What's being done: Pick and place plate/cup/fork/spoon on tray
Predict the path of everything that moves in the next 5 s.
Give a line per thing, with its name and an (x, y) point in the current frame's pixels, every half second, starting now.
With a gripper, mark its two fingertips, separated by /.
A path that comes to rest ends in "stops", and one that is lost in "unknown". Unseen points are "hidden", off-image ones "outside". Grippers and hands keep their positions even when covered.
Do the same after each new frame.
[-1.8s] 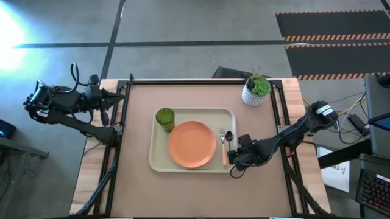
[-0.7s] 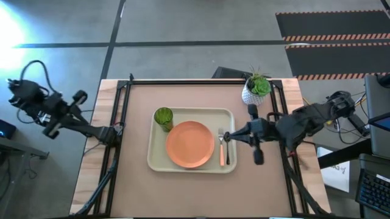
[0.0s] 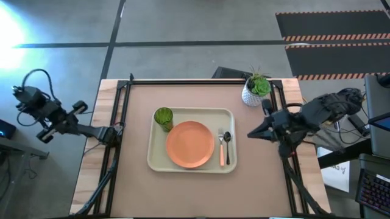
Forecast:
robot's left gripper: (80, 133)/(80, 133) (90, 146)/(90, 146) (89, 146)/(89, 146) (92, 147)/(92, 147) (92, 147)/(92, 147) (95, 149)/(95, 149) (114, 160)/(114, 160) (132, 159)/(132, 159) (144, 153)/(144, 153) (152, 140)/(152, 140) (153, 142)/(153, 142)
robot's right gripper: (247, 136)/(247, 136) (278, 126)/(278, 125) (278, 132)/(278, 132) (267, 143)/(266, 143) (260, 148)/(260, 148) (258, 150)/(258, 150) (258, 150)/(258, 150) (258, 151)/(258, 150) (253, 144)/(253, 144) (249, 128)/(249, 128) (245, 138)/(245, 138)

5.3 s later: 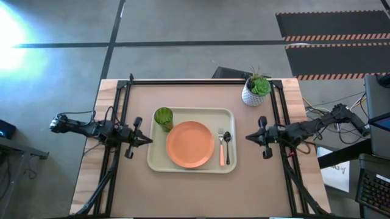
robot's right gripper: (245, 140)/(245, 140) (247, 126)/(247, 126) stops

